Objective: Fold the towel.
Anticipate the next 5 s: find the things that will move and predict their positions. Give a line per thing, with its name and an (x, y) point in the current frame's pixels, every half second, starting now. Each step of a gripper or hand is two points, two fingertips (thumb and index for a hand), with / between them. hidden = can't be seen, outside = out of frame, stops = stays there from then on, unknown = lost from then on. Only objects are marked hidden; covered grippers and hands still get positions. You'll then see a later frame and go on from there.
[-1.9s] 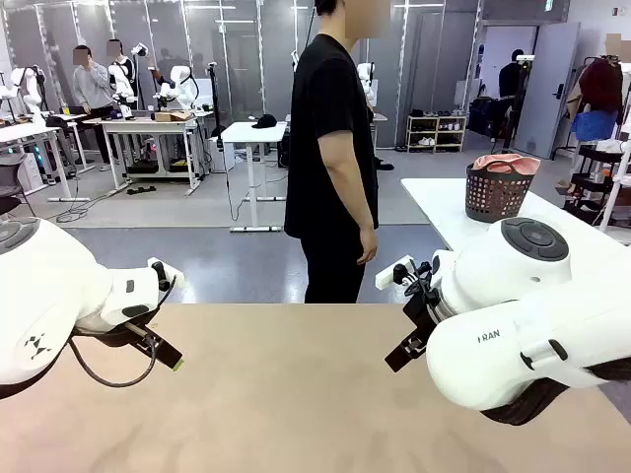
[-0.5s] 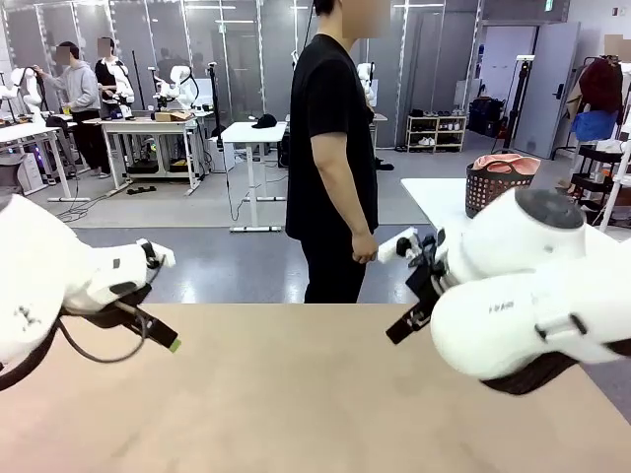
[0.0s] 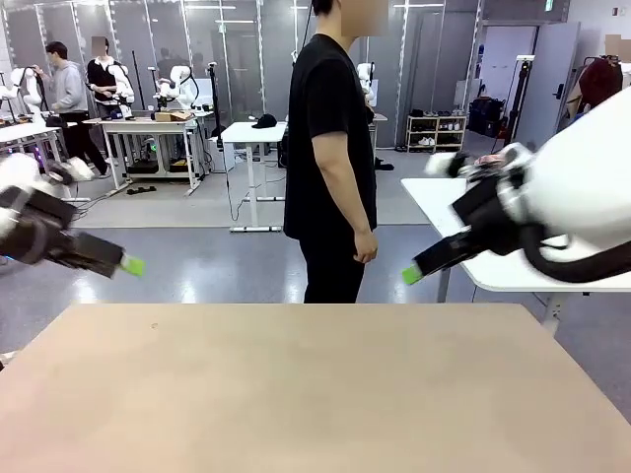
black perforated basket: (498, 190) (498, 190) (498, 190) (498, 190) (498, 190) (498, 190) (497, 190) (492, 193) (447, 212) (404, 243) (432, 276)
pink towel: (502, 179) (502, 179) (502, 179) (502, 179) (502, 179) (502, 179) (502, 179) (496, 183) (451, 201) (410, 231) (439, 263)
hand on the left: (376, 255)/(367, 261) (376, 255)/(367, 261) (375, 254)/(366, 260) (373, 251)/(363, 258) (385, 238)/(379, 246) (467, 186)/(471, 195) (494, 170)/(505, 181) (476, 175)/(487, 185) (411, 181)/(423, 193) (358, 197)/(365, 217) (393, 196)/(396, 214)
hand on the right: outside outside outside outside outside (427, 174)/(432, 179) (454, 152)/(465, 156) (476, 155)/(488, 159) (445, 170)/(460, 173) (423, 193)/(436, 198) (453, 221)/(472, 229)
robot's left gripper: (150, 284)/(123, 280) (39, 213)/(32, 235) outside outside stops
robot's right gripper: (433, 272)/(399, 285) (522, 256)/(514, 243) outside outside stops

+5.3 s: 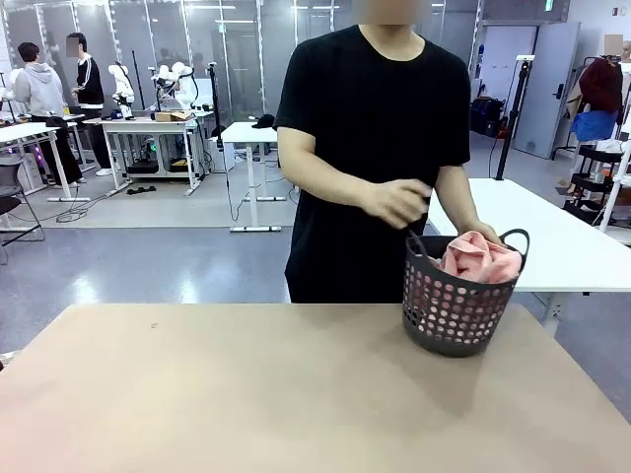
black perforated basket: (459, 296) (460, 297) (461, 299) (461, 299) (464, 300) (474, 301) stops
pink towel: (467, 283) (466, 292) (442, 241) (372, 163) (291, 318) (325, 372) (323, 366) (311, 339) (300, 311) (294, 301) (293, 302)
hand on the left: (426, 192)/(428, 208) (452, 243)/(455, 255) (418, 216)/(422, 226) (316, 127)/(320, 140) (312, 244)/(306, 265) (315, 297)/(304, 312) (277, 312)/(262, 324) (245, 263)/(239, 274) (213, 214)/(217, 225) (189, 196)/(197, 208) (172, 200)/(178, 212)
hand on the right: (477, 237)/(503, 247) (477, 240)/(500, 253) (478, 241)/(499, 256) (480, 241)/(501, 254) (486, 236)/(504, 247) (482, 216)/(482, 228) (385, 196)/(395, 205) (376, 197)/(383, 207) (366, 199)/(372, 209) (379, 203)/(377, 217) (406, 210)/(394, 228)

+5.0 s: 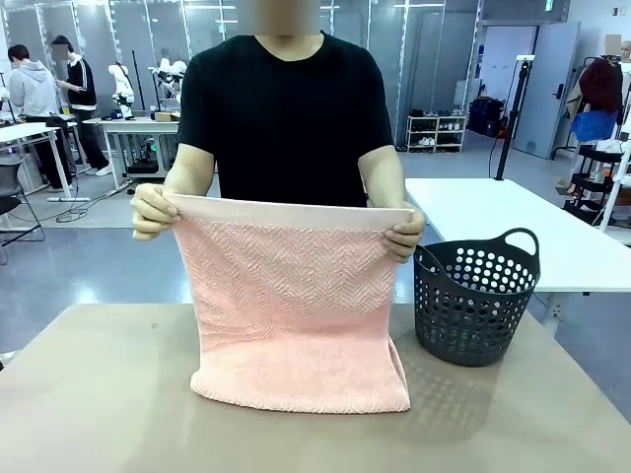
pink towel: (293, 302) (294, 305) (296, 304) (298, 303) (298, 301) (298, 301) (298, 300) (297, 298) (297, 295) (297, 292) (298, 290)
hand on the left: (172, 200)/(178, 212) (172, 204)/(179, 218) (176, 201)/(182, 216) (180, 199)/(182, 214) (178, 197)/(178, 212) (178, 199)/(177, 214) (178, 197)/(178, 211) (177, 194)/(178, 209) (176, 189)/(178, 204) (175, 184)/(177, 198) (175, 179)/(176, 194)
hand on the right: (406, 210)/(394, 228) (412, 215)/(399, 232) (416, 212)/(403, 229) (420, 209)/(409, 227) (422, 205)/(411, 223) (424, 202)/(415, 220) (425, 200)/(417, 218) (426, 197)/(418, 214) (428, 192)/(420, 209) (429, 187)/(422, 204) (431, 183)/(423, 200)
robot's left gripper: outside outside outside outside outside outside (23, 149)/(47, 134) (119, 137)/(144, 121) (150, 142)/(167, 128) (151, 154)/(167, 139) (162, 165)/(178, 148)
robot's right gripper: outside outside outside outside (603, 220)/(612, 238) (603, 216)/(615, 236) (540, 163)/(568, 186) (485, 141)/(514, 165) (450, 162)/(474, 188) (449, 162)/(473, 189) (428, 155)/(449, 182)

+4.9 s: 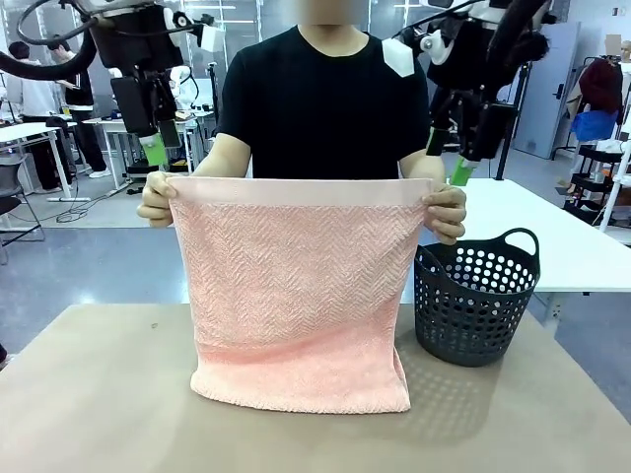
hand on the left: (175, 179)/(176, 194) (175, 180)/(177, 194) (175, 180)/(177, 195) (174, 180)/(176, 195) (172, 178)/(175, 193) (171, 176)/(174, 192) (169, 175)/(172, 190) (169, 174)/(172, 189) (168, 172)/(171, 187) (177, 188)/(181, 202) (228, 246)/(228, 262)
hand on the right: (431, 183)/(423, 200) (431, 183)/(423, 200) (432, 183)/(424, 200) (432, 183)/(424, 200) (431, 182)/(424, 198) (430, 181)/(424, 196) (429, 179)/(422, 194) (428, 178)/(420, 192) (427, 178)/(419, 192) (422, 190)/(418, 205) (397, 242)/(388, 257)
robot's left gripper: (159, 165)/(175, 148) (168, 172)/(182, 153) (175, 190)/(187, 169) (184, 201)/(193, 179) (190, 210)/(200, 188) (199, 213)/(200, 210) stops
robot's right gripper: (434, 159)/(456, 186) (414, 151)/(428, 178) (405, 154)/(415, 181) (399, 166)/(407, 191) (391, 182)/(399, 206) (388, 211)/(389, 216) stops

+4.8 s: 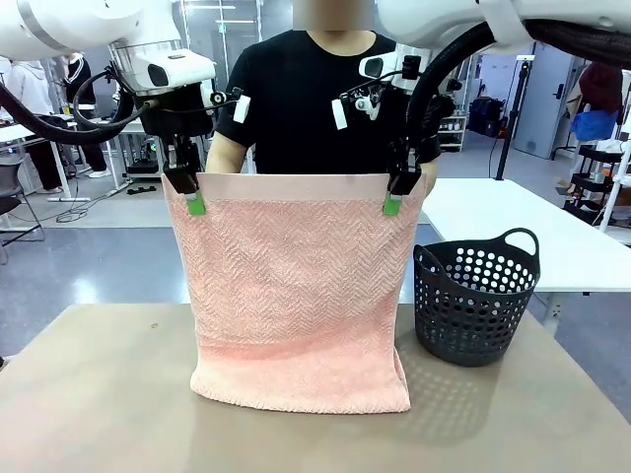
pink towel: (298, 287) (298, 287) (298, 287) (297, 282) (298, 259) (292, 244) (293, 251) (293, 259) (293, 264) stops
hand on the left: (213, 225)/(215, 240) (251, 278)/(247, 295) (253, 296)/(247, 309) (260, 234)/(258, 247) (286, 150)/(283, 160) (229, 120)/(228, 130) (185, 141)/(186, 151) (166, 166)/(164, 177) (167, 175)/(166, 185) (169, 175)/(170, 183) (170, 175)/(172, 183)
hand on the right: (403, 223)/(396, 237) (386, 271)/(377, 286) (360, 279)/(345, 291) (334, 239)/(318, 246) (356, 198)/(343, 204) (386, 160)/(378, 171) (407, 157)/(403, 170) (421, 168)/(424, 180) (421, 175)/(422, 183) (419, 175)/(416, 181) (421, 175)/(417, 181)

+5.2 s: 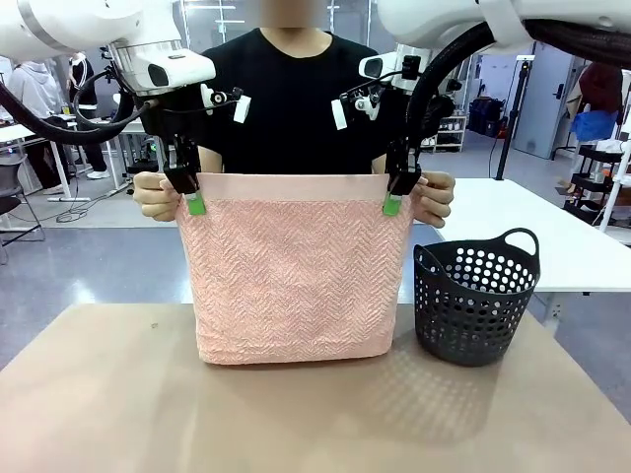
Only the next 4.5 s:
hand on the left: (172, 175)/(174, 183) (172, 175)/(173, 182) (175, 166)/(177, 172) (172, 163)/(175, 170) (170, 159)/(173, 168) (168, 157)/(171, 167) (167, 157)/(170, 167) (163, 154)/(167, 163) (163, 154)/(166, 163) (158, 160)/(149, 165)
hand on the right: (422, 174)/(417, 180) (423, 170)/(417, 175) (424, 156)/(411, 163) (424, 154)/(413, 160) (424, 152)/(416, 157) (424, 150)/(417, 155) (424, 150)/(417, 155) (424, 150)/(417, 155) (423, 151)/(416, 156) (422, 171)/(427, 176)
robot's left gripper: (199, 216)/(202, 209) (195, 207)/(202, 188) (185, 168)/(192, 141) (188, 168)/(196, 139) (196, 180)/(208, 153) (200, 198)/(210, 177) (202, 200)/(209, 186) (204, 196)/(206, 192) stops
robot's right gripper: (388, 212)/(390, 217) (388, 189)/(394, 210) (389, 151)/(395, 178) (387, 143)/(394, 173) (382, 156)/(389, 184) (378, 177)/(386, 200) (378, 189)/(383, 204) (380, 197)/(380, 200) stops

